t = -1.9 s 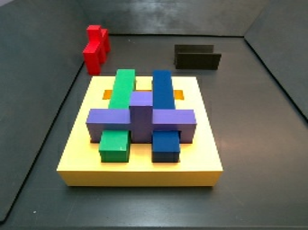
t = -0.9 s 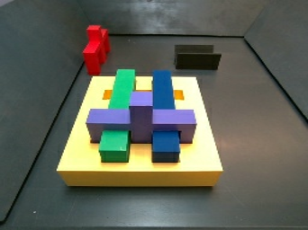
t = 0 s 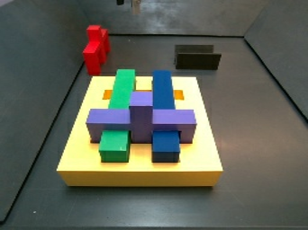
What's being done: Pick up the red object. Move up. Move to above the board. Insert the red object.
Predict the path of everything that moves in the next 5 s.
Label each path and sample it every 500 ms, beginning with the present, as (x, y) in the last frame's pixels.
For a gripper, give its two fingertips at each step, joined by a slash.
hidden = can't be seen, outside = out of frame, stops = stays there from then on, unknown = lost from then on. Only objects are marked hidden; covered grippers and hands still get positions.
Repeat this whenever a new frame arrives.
red three-pronged block: (96, 49) (96, 49) (96, 49) (96, 49) (96, 49) (96, 49) (96, 49) (96, 49) (96, 49) (98, 49) (97, 41)
robot gripper: (136, 14)/(120, 5) (123, 18)/(114, 7) (111, 25)/(108, 14) (99, 33)/(102, 20) (90, 38)/(98, 25) (88, 41)/(97, 26) (88, 42)/(97, 27) (90, 40)/(97, 28) (91, 38)/(96, 30) (93, 37)/(97, 30) (93, 28)/(96, 22)

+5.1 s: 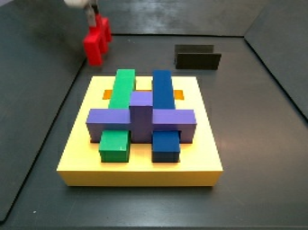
red three-pronged block: (97, 39) hidden hidden hidden (156, 0) (154, 0) (150, 0) (147, 0) (140, 13) (141, 39) (144, 51)
robot gripper: (92, 26)/(96, 20) outside outside outside outside outside outside outside outside (128, 27)/(153, 26) (131, 35)/(155, 34)

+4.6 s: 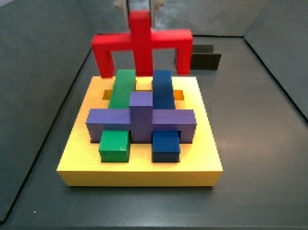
red three-pronged block: (142, 45) (144, 53) (143, 58) (138, 59) (137, 60) (139, 61) (140, 61) (139, 61) (139, 60) (138, 65) (138, 72)
robot gripper: (128, 27)/(153, 26) (131, 36)/(156, 35) (130, 42)/(155, 41) (125, 44)/(149, 43) (123, 46)/(147, 45) (125, 46)/(149, 46) (126, 47)/(150, 46) (125, 47)/(149, 46) (125, 46)/(150, 44) (125, 51)/(149, 50) (125, 59)/(149, 58)

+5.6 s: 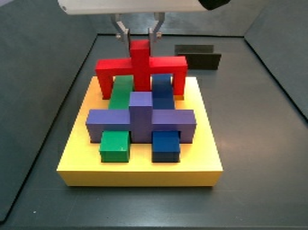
robot gripper: (129, 57)/(152, 56) (130, 58)/(153, 58) (131, 60)/(153, 60) stops

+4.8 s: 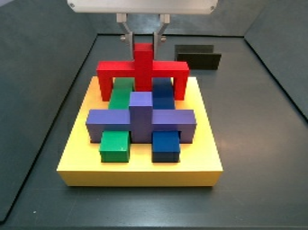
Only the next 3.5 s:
red three-pronged block: (143, 74) (141, 74) (141, 74) (141, 74) (141, 74) (141, 75) (144, 77) (143, 84)
robot gripper: (132, 60)/(155, 60) (130, 60)/(154, 60) (130, 60)/(153, 61) (129, 60)/(152, 61) (129, 60)/(152, 61) (130, 61)/(153, 61) (134, 64)/(156, 64) (133, 71)/(154, 72)

